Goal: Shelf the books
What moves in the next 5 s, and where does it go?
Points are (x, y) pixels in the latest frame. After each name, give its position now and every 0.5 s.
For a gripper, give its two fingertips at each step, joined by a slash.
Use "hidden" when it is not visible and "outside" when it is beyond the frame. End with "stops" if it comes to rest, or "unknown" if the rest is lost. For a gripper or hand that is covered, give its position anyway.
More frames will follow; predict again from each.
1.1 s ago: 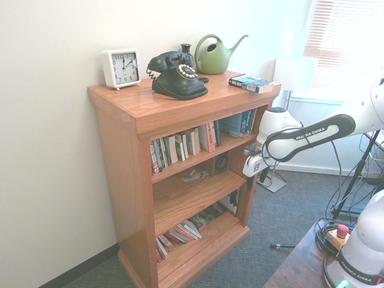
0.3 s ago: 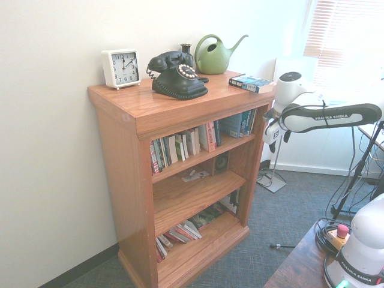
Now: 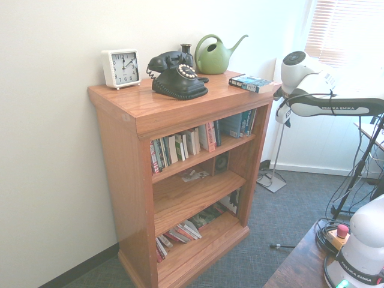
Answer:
blue paperback book: (251, 83) (251, 83) hidden (251, 83) (251, 83) (251, 83) (250, 84) (249, 82) (260, 90) (273, 100) (282, 111)
robot gripper: (289, 127)/(299, 115) (285, 107)/(291, 91) (271, 98)/(275, 81) (260, 95)/(262, 78) (255, 93)/(257, 77) (253, 92)/(254, 76) (252, 89)/(253, 81) (252, 87)/(253, 81) (263, 96)/(264, 90) (276, 107)/(279, 102) (284, 118)/(288, 114)

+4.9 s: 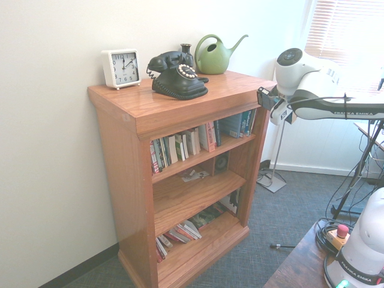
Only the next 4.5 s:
blue paperback book: (284, 109) (271, 119) (258, 130) (247, 138) (241, 136) (235, 135) (229, 134) (228, 133) stops
robot gripper: (286, 116)/(291, 112) (273, 126)/(278, 122) (260, 136)/(265, 133) (248, 144)/(254, 141) (242, 142)/(247, 139) (235, 140)/(241, 137) (230, 138)/(236, 135) (229, 136)/(234, 133) stops

